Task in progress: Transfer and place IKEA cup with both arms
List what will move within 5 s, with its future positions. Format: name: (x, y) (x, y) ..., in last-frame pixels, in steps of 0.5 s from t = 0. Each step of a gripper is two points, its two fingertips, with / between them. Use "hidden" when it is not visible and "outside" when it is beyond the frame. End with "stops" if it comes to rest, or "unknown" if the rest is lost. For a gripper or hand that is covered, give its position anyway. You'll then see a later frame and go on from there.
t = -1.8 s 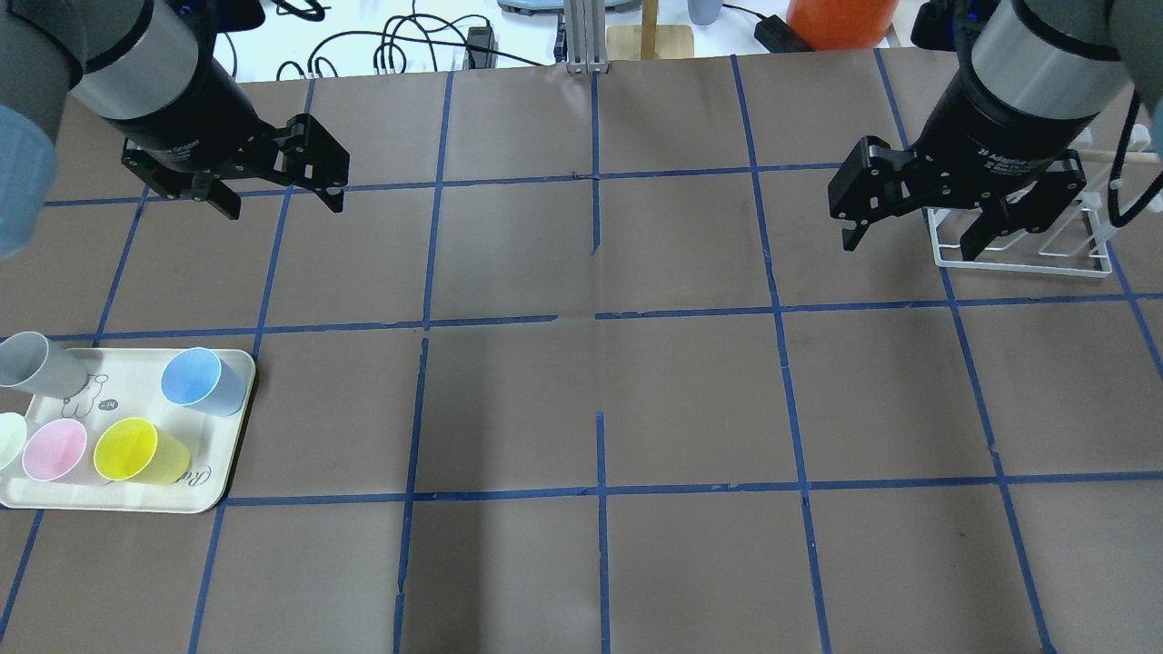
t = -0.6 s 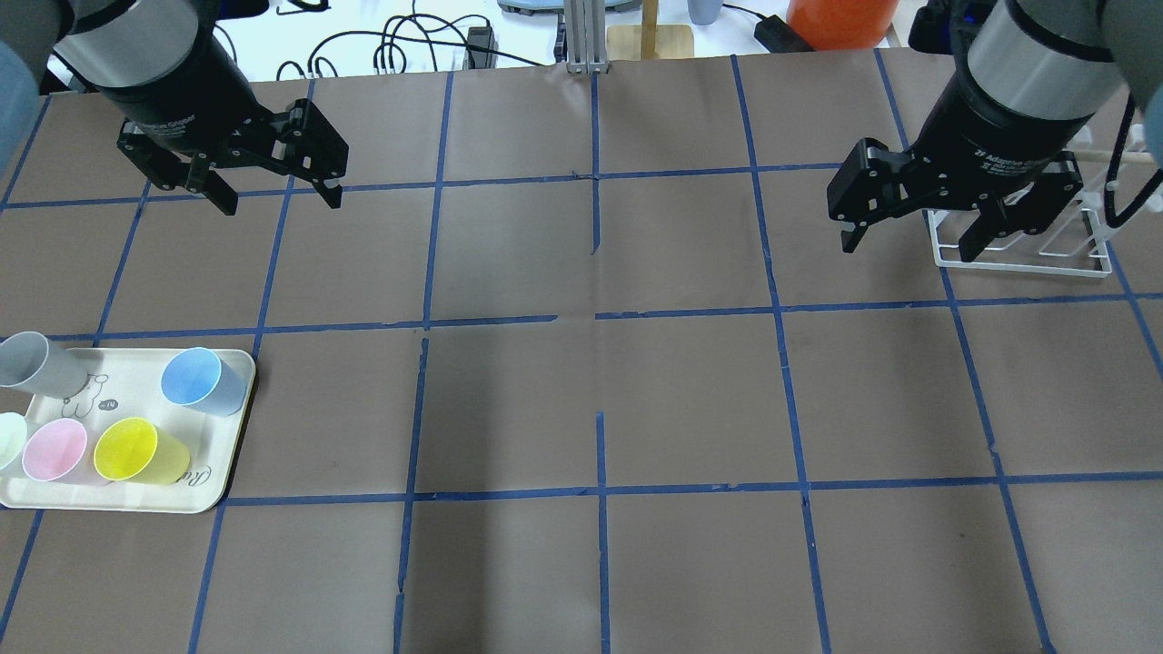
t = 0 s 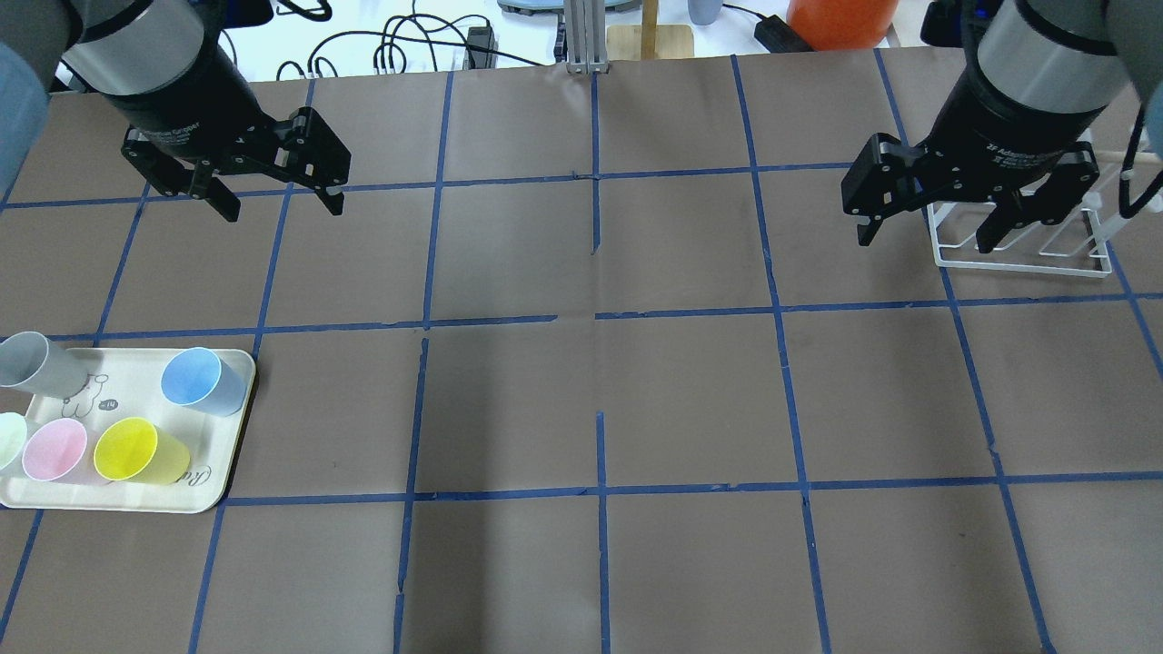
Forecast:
robot's right gripper: (878, 216)/(984, 222) (913, 133)/(1014, 140) (961, 66)/(1056, 68) (985, 64)/(1072, 59) (988, 90)/(1066, 82) (983, 113)/(1056, 104) (982, 120)/(1053, 109) (978, 130)/(1049, 121) (977, 140)/(1046, 131) (983, 138)/(1041, 131) (992, 132)/(1041, 125)

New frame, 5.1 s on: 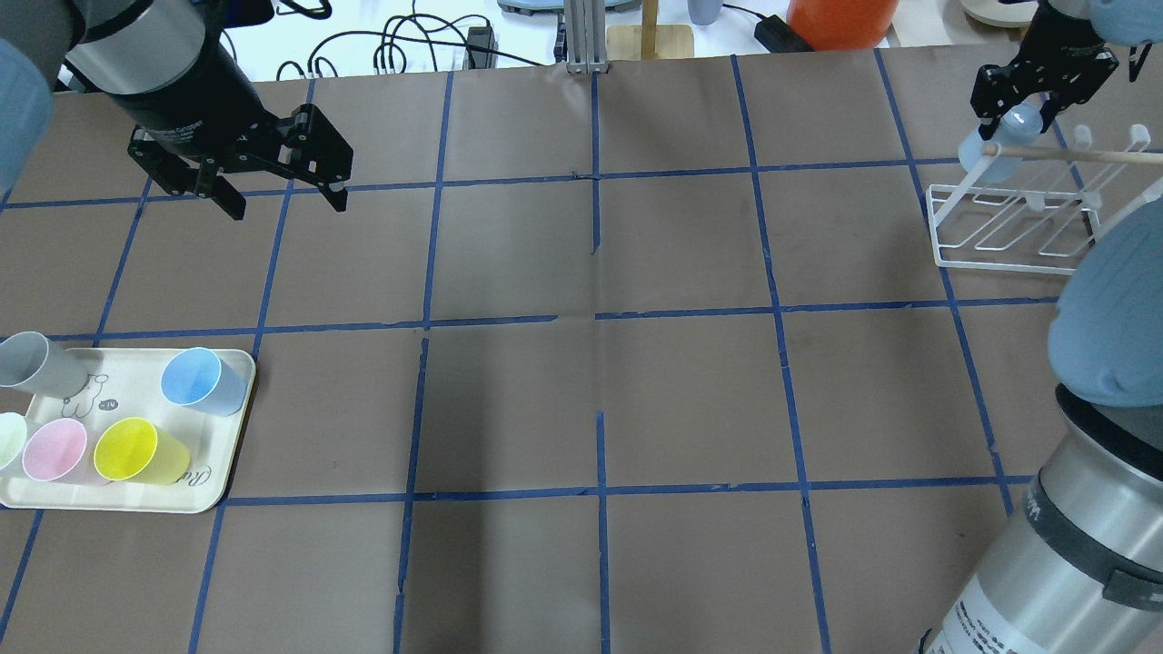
light blue cup: (1001, 143) (1025, 114) (1041, 101) (1048, 81) (925, 85) (765, 69) (600, 44) (529, 32) (490, 31) (463, 38) (453, 42)
robot's left gripper: (247, 212)/(340, 203) (246, 211)/(339, 203) (244, 211)/(338, 202) (229, 191)/(320, 172) (236, 149)/(299, 93) (315, 112)/(330, 36) (393, 115)/(370, 52) (444, 109)/(421, 57) (431, 60)/outside stops
robot's right gripper: (994, 128)/(1044, 121) (1014, 104)/(1067, 96) (1029, 92)/(1085, 83) (1040, 69)/(1099, 61) (929, 70)/(979, 83) (749, 35)/(788, 83) (593, 3)/(625, 72) outside/(568, 70) outside/(524, 71) outside/(500, 76) (470, 2)/(493, 80)

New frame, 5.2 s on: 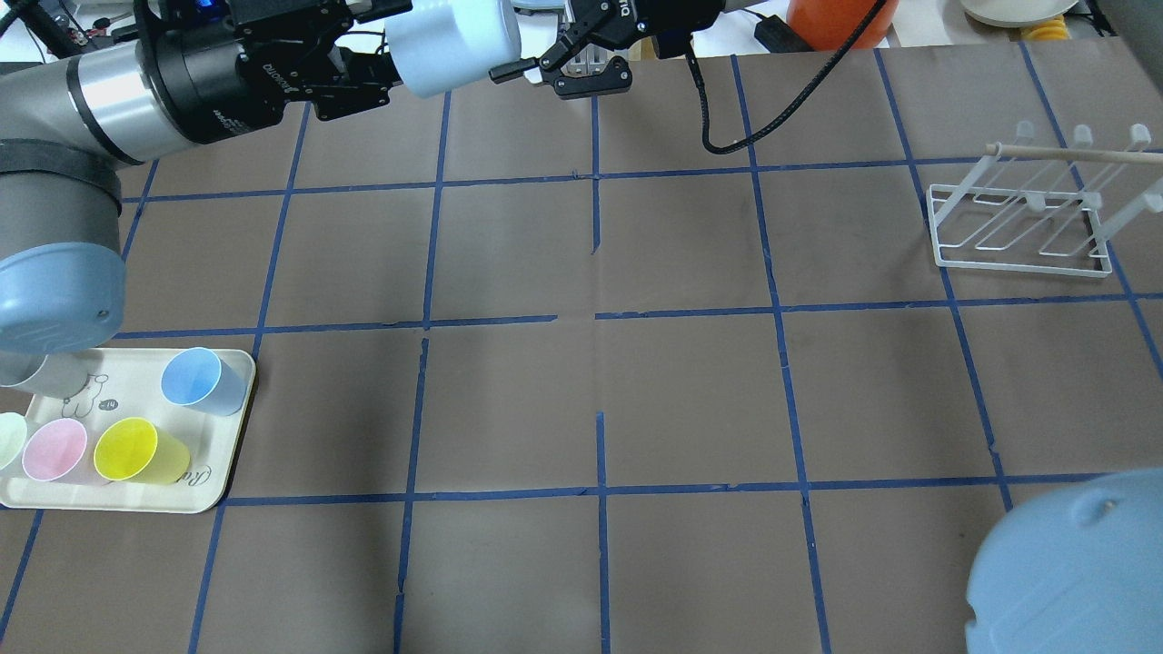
light blue cup: (453, 42) (453, 42) (453, 42) (453, 40) (453, 40) (455, 41) (447, 50) (431, 62) (333, 128) (189, 219) (96, 287)
robot's left gripper: (435, 51)/outside (437, 31)/outside (437, 30)/outside (438, 24)/outside (436, 12)/(434, 8) (435, 12)/(434, 9) (435, 13)/(434, 10) (427, 32)/(427, 29) (356, 85)/(357, 83) (196, 207)/(199, 206) (84, 299)/(87, 299)
robot's right gripper: (470, 2)/(493, 80) (470, 4)/(493, 81) (470, 3)/(493, 80) (469, 1)/(493, 78) (469, 1)/(493, 78) (471, 1)/(495, 81) outside/(515, 79) outside/(584, 53) (703, 37)/(756, 124) (853, 136)/(951, 183) (860, 177)/(967, 197)

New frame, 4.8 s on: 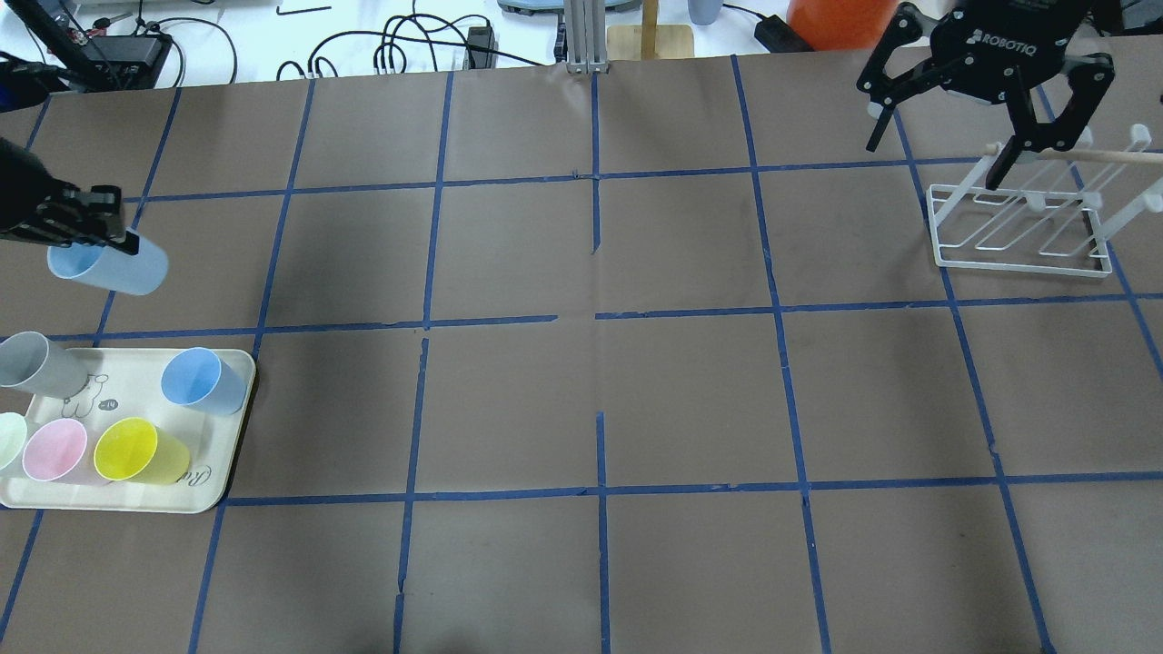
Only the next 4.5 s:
light blue cup: (109, 262) (71, 335) (77, 370) (95, 382) (116, 387) stops
robot's left gripper: (102, 270)/(105, 269) (85, 332)/(87, 333) (91, 368)/(94, 368) (110, 376)/(112, 376) (121, 375)/(129, 376) (74, 356)/(128, 360) (68, 274)/(135, 276) (169, 183)/(253, 178) (222, 182)/(315, 184) (227, 181)/(321, 179)
robot's right gripper: (872, 160)/(981, 186) (849, 214)/(952, 232) (831, 246)/(932, 259) (806, 259)/(904, 274) (819, 253)/(920, 267) (830, 249)/(933, 262) stops

